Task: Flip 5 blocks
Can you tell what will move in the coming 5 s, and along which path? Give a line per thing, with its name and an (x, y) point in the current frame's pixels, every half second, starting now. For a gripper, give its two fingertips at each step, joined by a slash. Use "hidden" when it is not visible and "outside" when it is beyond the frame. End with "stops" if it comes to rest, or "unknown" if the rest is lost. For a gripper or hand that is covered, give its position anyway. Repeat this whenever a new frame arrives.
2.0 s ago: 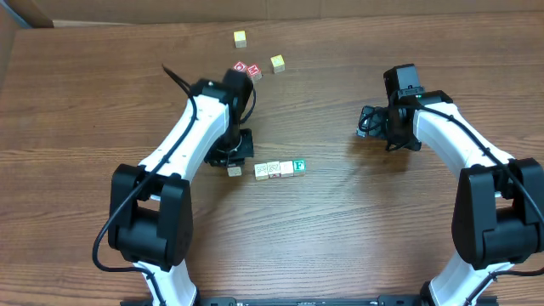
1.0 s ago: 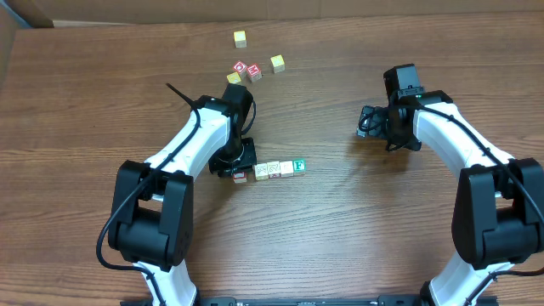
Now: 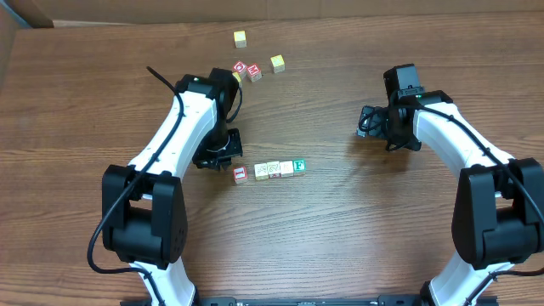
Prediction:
red letter I block: (240, 174) (242, 174) (244, 174) (248, 173) (250, 172) stops
robot's left gripper: (222, 169)/(222, 169) (224, 179)/(226, 179) (231, 176)/(233, 176) (234, 172)/(237, 171) (237, 170)/(240, 169) (239, 165)/(242, 164) (239, 169)/(239, 169) (244, 149)/(244, 149) (249, 151)/(249, 151) stops

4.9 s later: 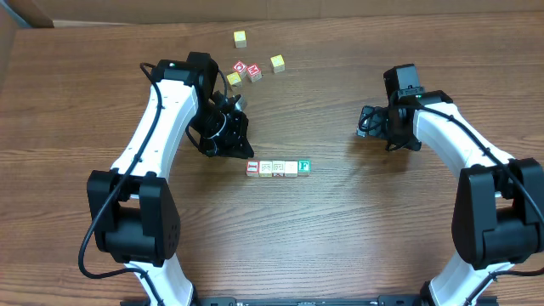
robot's left gripper: (250, 156)/(250, 156) (249, 153)/(249, 153) (243, 154)/(243, 154) (231, 150)/(231, 150) (235, 155)/(238, 154) (236, 160)/(237, 160) (235, 165)/(235, 165) (236, 166)/(236, 166) (236, 171)/(236, 171) (240, 170)/(240, 170) (240, 172)/(241, 172)
robot's right gripper: (363, 129)/(401, 138) (353, 141)/(369, 147) (346, 127)/(346, 127) (331, 144)/(331, 144) (335, 157)/(335, 157) (321, 159)/(321, 159) (319, 161)/(319, 161) (314, 166)/(314, 166) stops

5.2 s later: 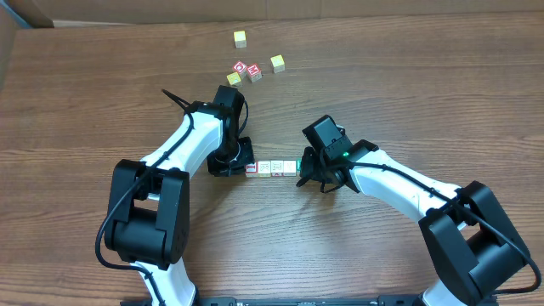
red letter I block: (252, 169) (250, 167) (249, 165) (248, 163) (248, 160) (247, 158) (248, 156) (249, 154) (253, 152) (258, 150) (259, 152)
white block with red side: (277, 169) (276, 167) (274, 168) (273, 168) (271, 169) (269, 169) (266, 171) (264, 172) (263, 172) stops
white picture block: (290, 169) (289, 168) (287, 169) (285, 171) (283, 173) (280, 176) (275, 178) (271, 181) (268, 183) (262, 184) hidden
green letter F block: (303, 168) (301, 169) (299, 171) (297, 174) (294, 178) (292, 181) hidden hidden hidden hidden hidden
robot's left gripper: (240, 172)/(240, 172) (240, 169)/(240, 169) (239, 166)/(239, 166) (238, 164)/(238, 164) (237, 159)/(237, 159) (237, 155)/(237, 155) (237, 153)/(237, 153) (238, 149)/(238, 149) (244, 145)/(244, 145) (248, 144)/(248, 144) (250, 144)/(250, 144)
robot's right gripper: (312, 169)/(312, 169) (310, 170)/(310, 170) (307, 174)/(307, 174) (305, 177)/(305, 177) (301, 185)/(301, 185) (298, 189)/(298, 189) (293, 194)/(293, 194) (284, 201)/(284, 201) (277, 206)/(277, 206) (266, 209)/(266, 209) (263, 212)/(264, 212)

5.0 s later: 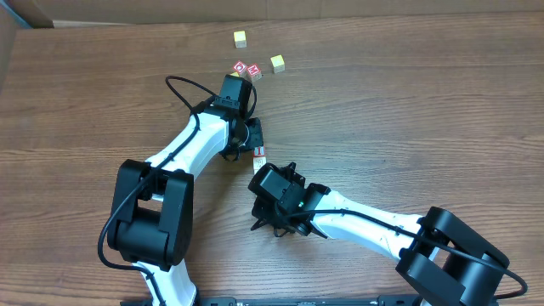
robot's left gripper: (250, 144)/(250, 144) (251, 145)/(251, 145) (251, 146)/(251, 146) (252, 147)/(252, 147) (239, 146)/(239, 146) (217, 134)/(217, 134) (216, 142)/(216, 142) (216, 142)/(216, 142) (215, 142)/(215, 142) (199, 146)/(226, 139) (188, 149)/(228, 140)
robot's right gripper: (263, 212)/(264, 212) (265, 213)/(267, 214) (266, 215)/(266, 215) (267, 218)/(267, 218) (264, 217)/(264, 217) (272, 211)/(272, 211) (279, 202)/(279, 202) (276, 204)/(276, 204) (279, 205)/(279, 205) (305, 176)/(321, 176) (333, 147)/(372, 151)

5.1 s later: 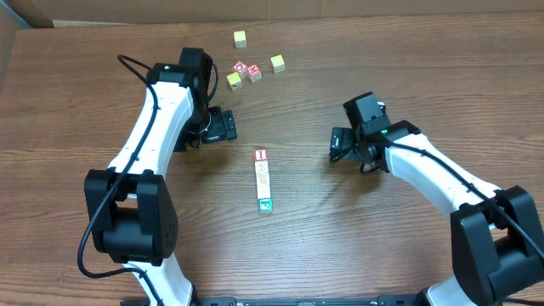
robot's left gripper: (188, 149)/(228, 140) (188, 149)/(228, 140) (188, 149)/(228, 140) (184, 144)/(225, 135) (154, 129)/(204, 116) (136, 163)/(190, 149) (153, 194)/(201, 182) (142, 148)/(191, 147) (130, 164)/(183, 174) (144, 166)/(193, 176) (155, 172)/(198, 171)

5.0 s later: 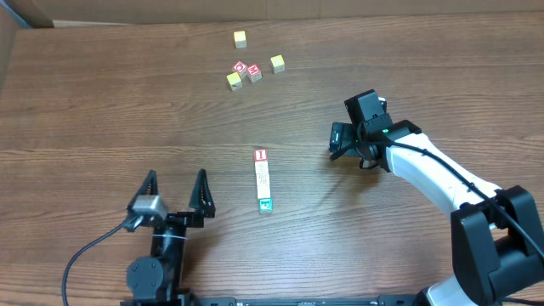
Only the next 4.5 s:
robot's right gripper: (337, 139)/(376, 144) (337, 139)/(376, 144) (337, 139)/(376, 144) (337, 139)/(376, 144) (337, 139)/(376, 144) (337, 139)/(376, 144) (336, 130)/(375, 135) (339, 84)/(383, 86) (391, 75)/(447, 71) (457, 141)/(517, 137)

